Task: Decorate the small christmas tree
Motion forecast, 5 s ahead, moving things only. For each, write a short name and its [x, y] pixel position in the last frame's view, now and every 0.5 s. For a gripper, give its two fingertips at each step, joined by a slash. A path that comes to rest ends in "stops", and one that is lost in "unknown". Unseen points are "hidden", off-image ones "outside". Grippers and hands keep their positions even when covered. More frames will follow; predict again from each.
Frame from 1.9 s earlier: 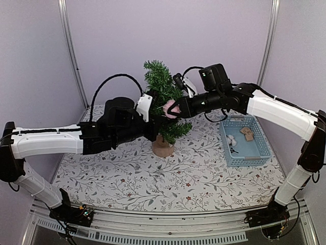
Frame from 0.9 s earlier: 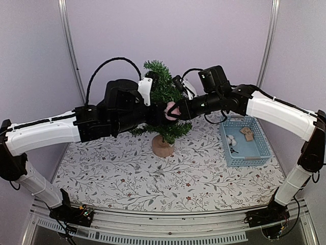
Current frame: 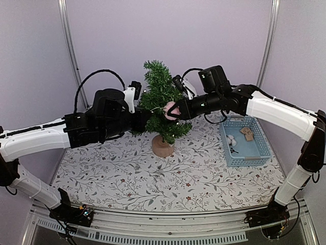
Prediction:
pink pom-pom ornament: [172, 111] [173, 116] [171, 119] [164, 124] stops
robot's left gripper: [150, 113]/[150, 113] [150, 118]/[150, 118] [151, 120]/[151, 120] [153, 122]/[153, 122] [137, 117]/[147, 117] [110, 113]/[120, 110] [122, 118]/[130, 116] [120, 114]/[127, 113] stops
robot's right gripper: [168, 114]/[171, 113] [169, 119]/[172, 118] [169, 122]/[177, 118] [174, 125]/[183, 120] [188, 127]/[196, 126] [192, 125]/[198, 127] [189, 127]/[194, 130] [231, 125]/[235, 128] [233, 136]/[237, 138] [230, 139]/[234, 141] [229, 136]/[235, 139]

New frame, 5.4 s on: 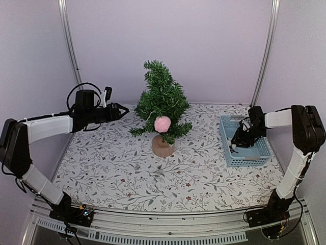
white cotton ornament: [232, 143] [232, 142] [231, 101] [198, 62] [183, 75] [177, 82] [175, 87] [176, 86] stops
robot's right gripper: [231, 142]/[237, 145] [234, 143]/[234, 143] [235, 101]/[235, 101] [202, 62]/[202, 62] [187, 74]/[187, 74] [181, 82]/[181, 82] [178, 91]/[181, 90] [178, 91]/[184, 89] [180, 88]/[186, 86] [181, 84]/[187, 82] [182, 80]/[185, 78]

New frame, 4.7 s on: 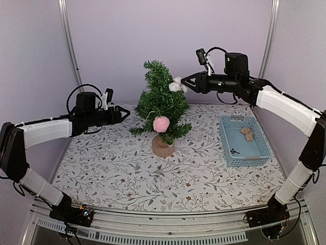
pink pom-pom ornament: [161, 124] [161, 124] [160, 124] [161, 124] [161, 124] [161, 124] [161, 124] [161, 124] [161, 124] [163, 124] [171, 122]
robot's left gripper: [122, 115]/[130, 113] [122, 114]/[130, 112] [122, 114]/[130, 112] [123, 115]/[131, 113] [122, 115]/[130, 113] [119, 119]/[126, 117] [126, 128]/[132, 125] [142, 138]/[147, 135] [149, 135]/[153, 133] [153, 138]/[155, 137] [151, 142]/[153, 142]
robot's right gripper: [181, 82]/[186, 80] [180, 78]/[184, 76] [174, 90]/[178, 88] [174, 92]/[179, 89] [177, 83]/[185, 80] [193, 93]/[202, 93] [201, 137]/[208, 142] [187, 143]/[192, 149] [176, 149]/[180, 153] [171, 147]/[173, 150] [172, 145]/[174, 148]

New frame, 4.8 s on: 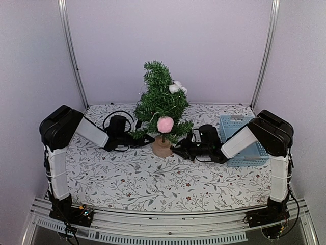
pink pom-pom ornament: [165, 125] [179, 118] [190, 107] stops
white cotton ornament: [178, 88] [176, 84] [176, 80] stops
beige burlap bow: hidden hidden [247, 133] [247, 133] [247, 133] [247, 133] [247, 133] [247, 133] [245, 129] [236, 113] [207, 128]
robot's left gripper: [152, 141]/[154, 140] [152, 144]/[154, 144] [161, 151]/[163, 150] [162, 153]/[163, 151] [151, 149]/[154, 146] [138, 145]/[143, 141] [132, 140]/[138, 137] [131, 136]/[137, 133] [129, 133]/[136, 130] [116, 121]/[126, 120] [121, 118]/[128, 129]
robot's right gripper: [171, 147]/[173, 150] [173, 142]/[175, 145] [175, 135]/[177, 138] [174, 134]/[176, 138] [184, 122]/[186, 126] [208, 106]/[211, 111] [242, 111]/[248, 114] [245, 131]/[251, 132] [245, 134]/[246, 135] [238, 115]/[238, 115] [212, 134]/[212, 134]

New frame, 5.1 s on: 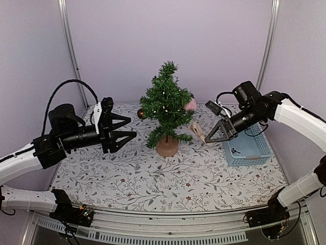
beige burlap bow: [200, 133] [188, 155] [181, 168] [181, 174] [166, 161] [159, 150] [161, 147] stops
robot's left gripper: [131, 121]/[136, 135] [176, 154]/[176, 174] [172, 149]/[173, 169] [173, 167]/[173, 173] [156, 150]/[156, 150] [152, 144]/[152, 144] [155, 142]/[155, 142] [154, 144]/[154, 144] [154, 144]/[154, 144] [151, 140]/[155, 144] [152, 146]/[153, 148]
robot's right gripper: [206, 141]/[206, 141] [192, 168]/[192, 168] [188, 175]/[188, 175] [185, 176]/[185, 176] [185, 150]/[190, 147] [184, 141]/[187, 136] [174, 144]/[176, 141] [172, 152]/[175, 148] [170, 148]/[171, 147] [172, 145]/[172, 145] [172, 145]/[173, 144]

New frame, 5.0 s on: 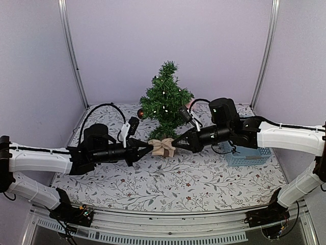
beige burlap bow: [162, 147] [167, 143] [167, 143] [167, 140] [168, 139] [168, 137] [168, 136] [167, 135] stops
robot's left gripper: [152, 147]/[153, 147] [161, 138]/[161, 138] [158, 143]/[158, 143] [159, 137]/[159, 137] [157, 133]/[157, 133] [156, 130]/[156, 130] [156, 133]/[156, 133] [156, 129]/[156, 129] [154, 129]/[158, 130] [149, 124]/[156, 126] [144, 130]/[152, 133]
robot's right gripper: [173, 144]/[173, 144] [175, 141]/[175, 141] [177, 142]/[177, 142] [175, 134]/[176, 134] [179, 133]/[179, 133] [178, 130]/[178, 130] [177, 131]/[178, 131] [177, 129]/[178, 129] [175, 129]/[181, 129] [177, 130]/[185, 130] [181, 129]/[189, 129]

